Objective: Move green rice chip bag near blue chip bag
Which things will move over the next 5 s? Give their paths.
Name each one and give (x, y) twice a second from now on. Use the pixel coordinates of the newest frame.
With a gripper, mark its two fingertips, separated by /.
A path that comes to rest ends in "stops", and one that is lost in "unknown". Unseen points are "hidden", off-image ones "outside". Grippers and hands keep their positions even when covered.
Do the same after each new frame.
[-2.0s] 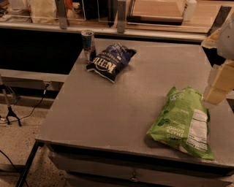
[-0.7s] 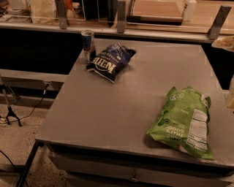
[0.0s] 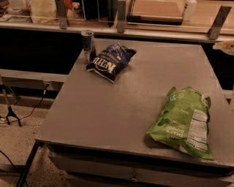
robot gripper: (214, 47)/(232, 109) (209, 51)/(233, 111) (204, 54)/(233, 113) (190, 64)/(233, 116) (179, 77)/(233, 121) (172, 88)/(232, 126) (168, 94)/(231, 131) (159, 99)/(222, 129) (152, 103)/(216, 127) (149, 108)/(210, 125) (152, 110)/(204, 124)

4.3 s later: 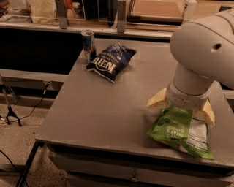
green rice chip bag: (183, 123) (180, 121) (178, 120) (176, 119) (176, 117) (178, 109) (174, 99) (169, 89) (164, 83) (160, 78) (155, 72)
robot gripper: (148, 107)/(212, 125) (151, 109)/(206, 124) (155, 112)/(200, 123) (158, 114)/(195, 122) (160, 114)/(192, 121) (165, 103)/(192, 110) (163, 93)/(188, 100) (159, 84)/(182, 91) (155, 79)/(177, 85) (151, 73)/(172, 80) (148, 67)/(167, 76)

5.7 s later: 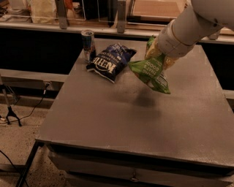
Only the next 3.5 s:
green rice chip bag: (152, 65) (149, 64) (146, 64) (144, 63) (142, 61) (140, 62) stops
robot gripper: (145, 60)/(164, 69) (142, 59)/(162, 69) (140, 58)/(158, 68) (138, 57)/(155, 66) (136, 55)/(153, 64) (128, 49)/(157, 68) (123, 43)/(164, 69) (123, 35)/(164, 63)

